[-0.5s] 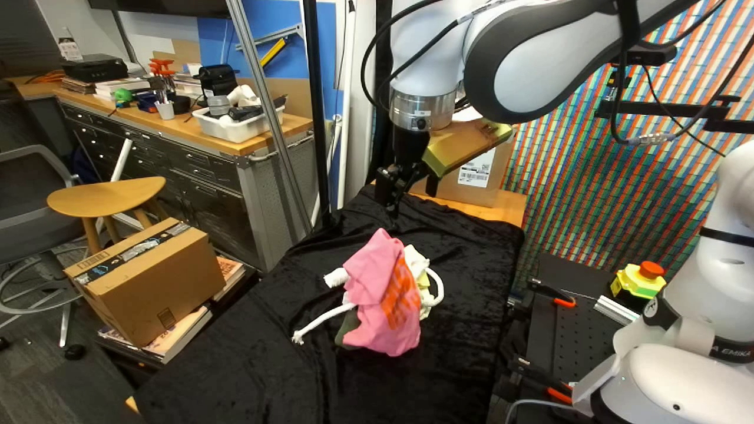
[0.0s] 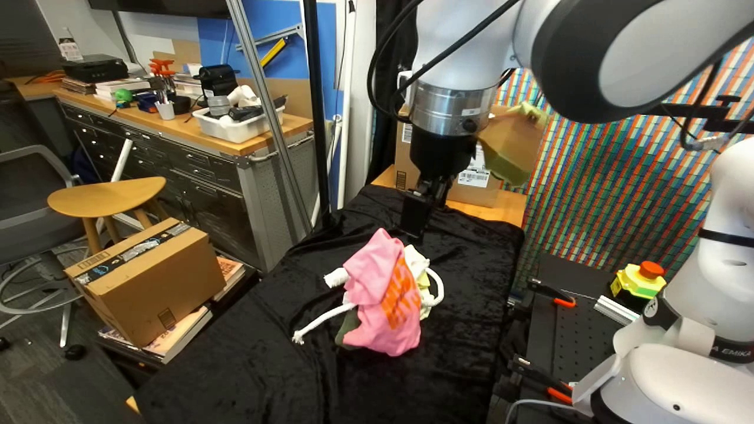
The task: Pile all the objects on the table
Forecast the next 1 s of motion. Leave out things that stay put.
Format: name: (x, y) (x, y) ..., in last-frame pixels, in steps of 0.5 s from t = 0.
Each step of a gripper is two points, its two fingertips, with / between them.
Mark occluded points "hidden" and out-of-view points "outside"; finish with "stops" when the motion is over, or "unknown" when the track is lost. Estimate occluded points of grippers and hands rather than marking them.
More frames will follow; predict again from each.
gripper: (435, 204)/(414, 239) (466, 189)/(461, 235) (489, 162)/(476, 206)

